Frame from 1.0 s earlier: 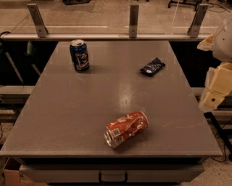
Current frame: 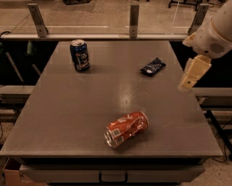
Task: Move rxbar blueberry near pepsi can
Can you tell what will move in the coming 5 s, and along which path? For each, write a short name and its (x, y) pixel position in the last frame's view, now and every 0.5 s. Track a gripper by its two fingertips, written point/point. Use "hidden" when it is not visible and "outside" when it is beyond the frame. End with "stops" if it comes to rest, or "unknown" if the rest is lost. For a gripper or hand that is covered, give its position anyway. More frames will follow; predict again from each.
dark blue snack bar: (153, 67) (153, 67) (153, 67) (152, 66) (149, 64) (150, 53) (150, 49) (130, 56) (107, 61) (99, 64) (93, 66)
robot gripper with cream fingers: (182, 89)/(184, 43) (169, 85)/(173, 49) (156, 82)/(162, 54) (147, 78)/(152, 60) (145, 71)/(148, 64) (147, 60)/(149, 52) (147, 57)/(149, 48) (127, 63)/(129, 54) (104, 68)/(107, 57) (95, 71)/(98, 60) (90, 73)/(93, 62)

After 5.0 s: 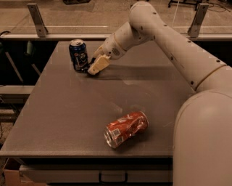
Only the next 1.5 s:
robot gripper with cream fingers: (90, 73)/(93, 62) (89, 74)/(92, 57) (102, 64)/(110, 35) (114, 53)/(127, 19)

